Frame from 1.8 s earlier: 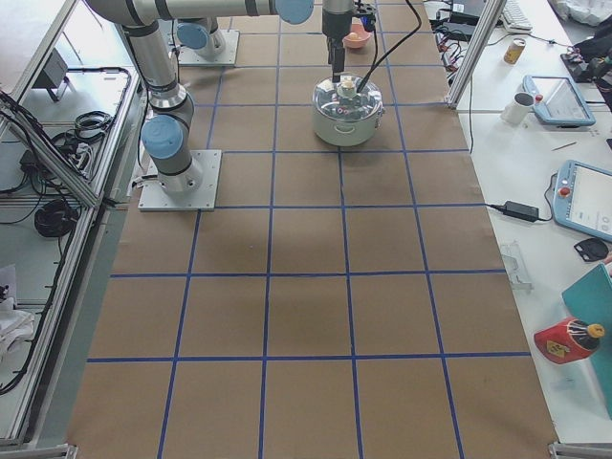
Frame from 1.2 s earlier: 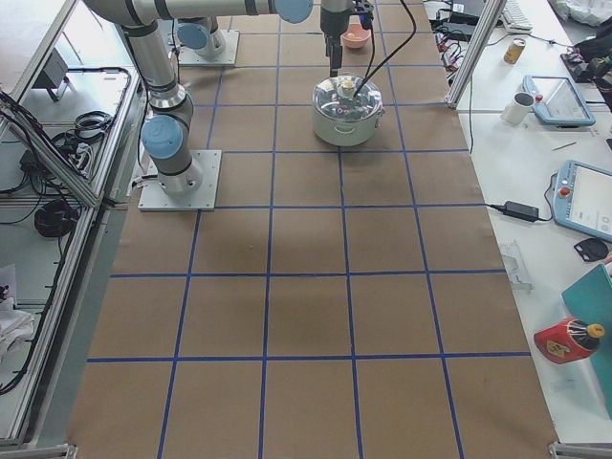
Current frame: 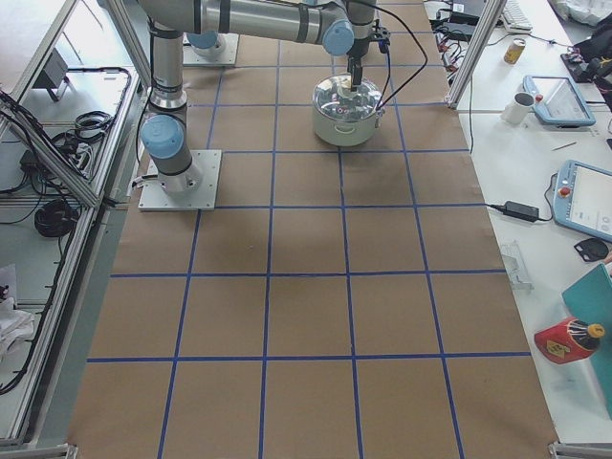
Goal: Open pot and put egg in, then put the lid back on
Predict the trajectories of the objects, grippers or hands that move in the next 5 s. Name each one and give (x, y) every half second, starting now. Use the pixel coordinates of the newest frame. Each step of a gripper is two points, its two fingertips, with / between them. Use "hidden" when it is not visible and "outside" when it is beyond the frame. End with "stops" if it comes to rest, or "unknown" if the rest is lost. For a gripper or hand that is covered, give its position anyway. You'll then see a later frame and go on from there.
glass pot lid: (347, 96) (347, 96) (347, 96) (347, 96) (347, 96) (346, 95) (345, 82) (347, 84) (351, 91) (351, 109) (351, 124)
robot's left gripper: outside (353, 1)/(367, 9) (349, 11)/(364, 19) (346, 20)/(364, 25) (345, 26)/(364, 31) (345, 31)/(363, 36) (344, 33)/(362, 38) (348, 36)/(360, 40) (352, 35)/(361, 37) (350, 15)/(359, 18) (357, 11)/(364, 15)
robot's right gripper: (350, 73)/(353, 90) (350, 80)/(352, 97) (349, 81)/(352, 98) (349, 81)/(352, 98) (350, 82)/(352, 97) (349, 83)/(350, 93) (347, 69)/(348, 79) (350, 65)/(352, 75) (352, 75)/(355, 86) (356, 101)/(359, 112) (353, 108)/(357, 120)

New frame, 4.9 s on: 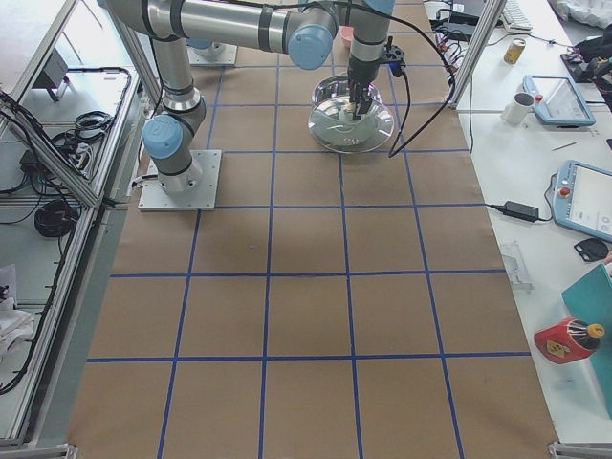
glass pot lid: (351, 123) (351, 125) (351, 126) (351, 128) (352, 129) (353, 130) (351, 126) (349, 111) (347, 96) (345, 85) (344, 89)
robot's left gripper: (356, 8)/(364, 13) (356, 25)/(362, 31) (351, 65)/(353, 72) (342, 92)/(342, 99) (341, 104)/(341, 111) (340, 106)/(340, 114) (340, 97)/(340, 110) (341, 56)/(342, 70) outside/(355, 2) outside outside
robot's right gripper: (353, 107)/(356, 119) (353, 109)/(357, 121) (352, 110)/(356, 122) (353, 111)/(357, 123) (354, 113)/(358, 125) (355, 114)/(358, 126) (354, 115)/(358, 126) (354, 113)/(358, 125) (354, 87)/(356, 98) (346, 67)/(348, 77) (345, 73)/(347, 82)

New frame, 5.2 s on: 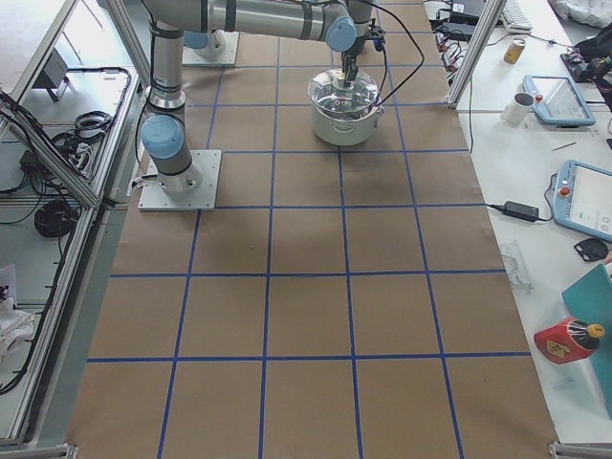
robot's right gripper: (344, 77)/(347, 86) (348, 80)/(350, 90) (347, 81)/(348, 91) (347, 83)/(349, 93) (349, 82)/(351, 92) (350, 82)/(352, 92) (349, 83)/(351, 93) (347, 84)/(349, 94) (347, 85)/(350, 95) (347, 71)/(350, 89) (342, 56)/(346, 72)

